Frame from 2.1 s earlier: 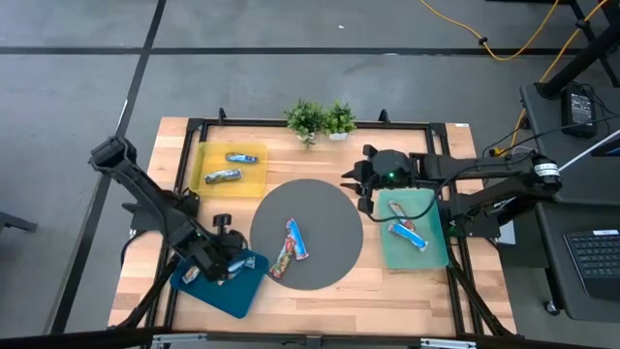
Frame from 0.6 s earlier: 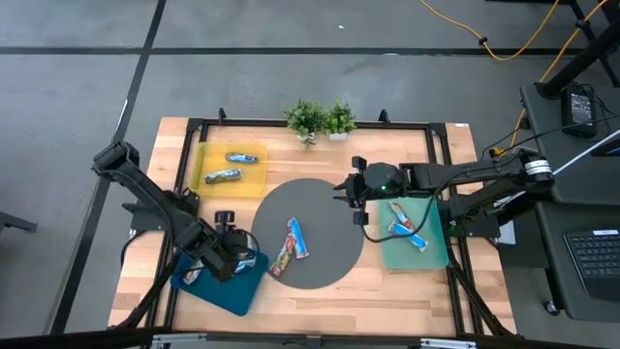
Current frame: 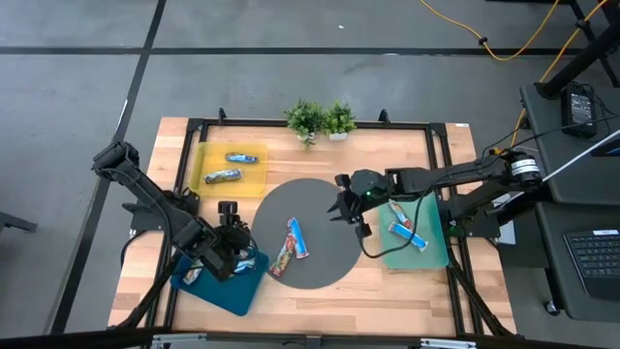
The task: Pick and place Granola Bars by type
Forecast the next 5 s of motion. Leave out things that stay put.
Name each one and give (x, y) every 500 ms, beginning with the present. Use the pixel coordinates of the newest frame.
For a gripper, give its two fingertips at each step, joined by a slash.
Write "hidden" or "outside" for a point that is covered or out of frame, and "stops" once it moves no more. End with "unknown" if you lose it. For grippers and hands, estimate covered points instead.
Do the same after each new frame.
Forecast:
blue granola bar: (297, 238) (297, 238) (297, 238) (298, 239) (298, 239) (298, 237) (295, 232) (284, 220) (279, 216) (280, 215) hidden
robot's left gripper: (246, 224)/(246, 237) (249, 219)/(250, 231) (249, 218)/(250, 230) (249, 218)/(250, 230) (250, 218)/(251, 230) (250, 218)/(251, 230) (249, 218)/(251, 231) (251, 215)/(252, 228) (257, 206)/(261, 222) (275, 207)/(277, 225) (277, 203)/(279, 219)
robot's right gripper: (331, 220)/(328, 213) (321, 226)/(315, 211) (313, 230)/(303, 217) (307, 230)/(294, 222) (307, 231)/(297, 227) (303, 229)/(302, 228) (298, 221)/(298, 220) (287, 213)/(286, 213) (282, 206)/(282, 206) stops

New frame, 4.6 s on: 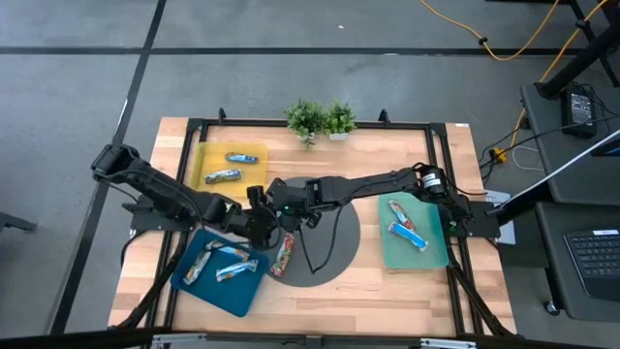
blue granola bar: (280, 215) hidden hidden hidden hidden (351, 176) (393, 176) (404, 198) (405, 205) stops
robot's left gripper: (277, 207)/(279, 224) (276, 201)/(279, 217) (267, 197)/(269, 212) (264, 198)/(267, 213) (260, 191)/(264, 206) stops
robot's right gripper: (282, 206)/(282, 206) (283, 206)/(283, 206) (287, 200)/(287, 200) (299, 196)/(299, 196) (316, 184)/(316, 184) (360, 161)/(359, 161) (400, 167)/(400, 167) (411, 190)/(411, 190) (414, 200)/(415, 200) stops

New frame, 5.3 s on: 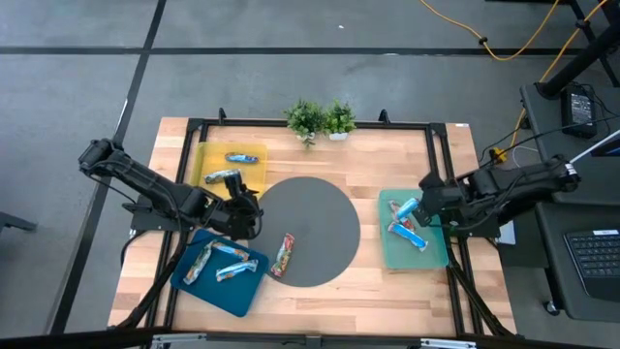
red patterned granola bar: (283, 255) (283, 255) (283, 255) (283, 255) (283, 255) (283, 255) (283, 255) (283, 255) (284, 255) (285, 256) (295, 258)
robot's left gripper: (259, 193)/(262, 208) (258, 195)/(262, 211) (258, 195)/(262, 211) (258, 194)/(262, 209) (261, 196)/(265, 211) (262, 196)/(266, 211) (264, 201)/(267, 218) (262, 212)/(265, 229) stops
robot's right gripper: (418, 205)/(419, 205) (417, 207)/(417, 206) (403, 212)/(408, 206) (365, 223)/(364, 213) (335, 234)/(332, 224) (303, 258)/(293, 246) (293, 265)/(281, 253) (292, 268)/(279, 256) (289, 266)/(277, 253) (286, 264)/(282, 259) (297, 259)/(296, 257)

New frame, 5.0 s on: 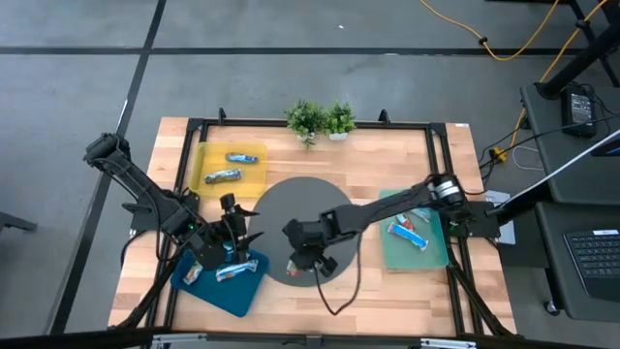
red patterned granola bar: (295, 258) (331, 229) (370, 203) (388, 211) (398, 224) stops
robot's left gripper: (259, 214)/(263, 231) (258, 218)/(262, 235) (258, 217)/(261, 234) (258, 217)/(261, 234) (258, 217)/(261, 234) (258, 217)/(261, 234) (258, 215)/(262, 232) (251, 196)/(253, 201) (230, 176)/(230, 176) (245, 194)/(245, 194) (247, 188)/(247, 188)
robot's right gripper: (297, 259)/(296, 257) (322, 233)/(322, 231) (377, 204)/(378, 201) (393, 210)/(394, 207) (414, 223)/(415, 222) (412, 226)/(414, 224) (393, 216)/(401, 205) (368, 177)/(368, 175) (375, 163)/(376, 162) (387, 175)/(387, 175) (385, 183)/(385, 182)

